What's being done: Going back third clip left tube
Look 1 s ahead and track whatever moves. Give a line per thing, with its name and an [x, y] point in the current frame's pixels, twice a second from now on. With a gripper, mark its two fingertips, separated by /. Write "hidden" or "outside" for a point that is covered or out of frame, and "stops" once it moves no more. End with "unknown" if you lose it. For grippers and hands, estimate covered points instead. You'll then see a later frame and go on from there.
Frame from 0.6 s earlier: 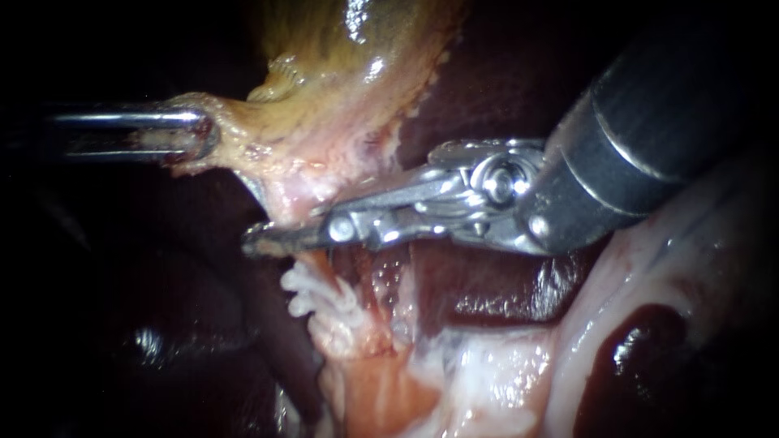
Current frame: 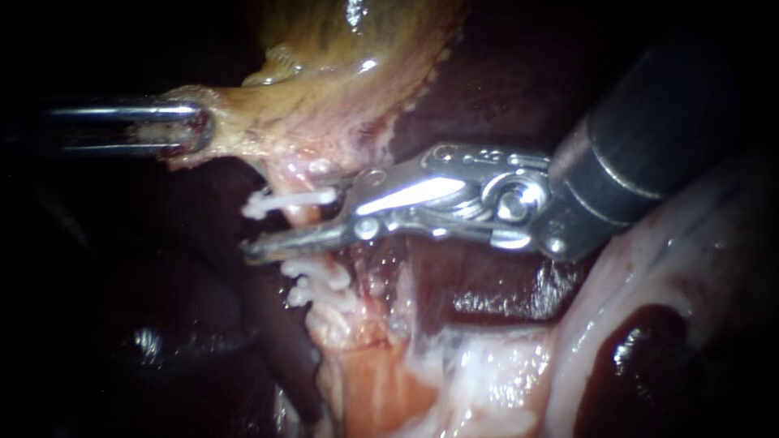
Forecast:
right gripper: [254, 198]/[243, 254] [430, 201]/[433, 285] [494, 204]/[502, 287]

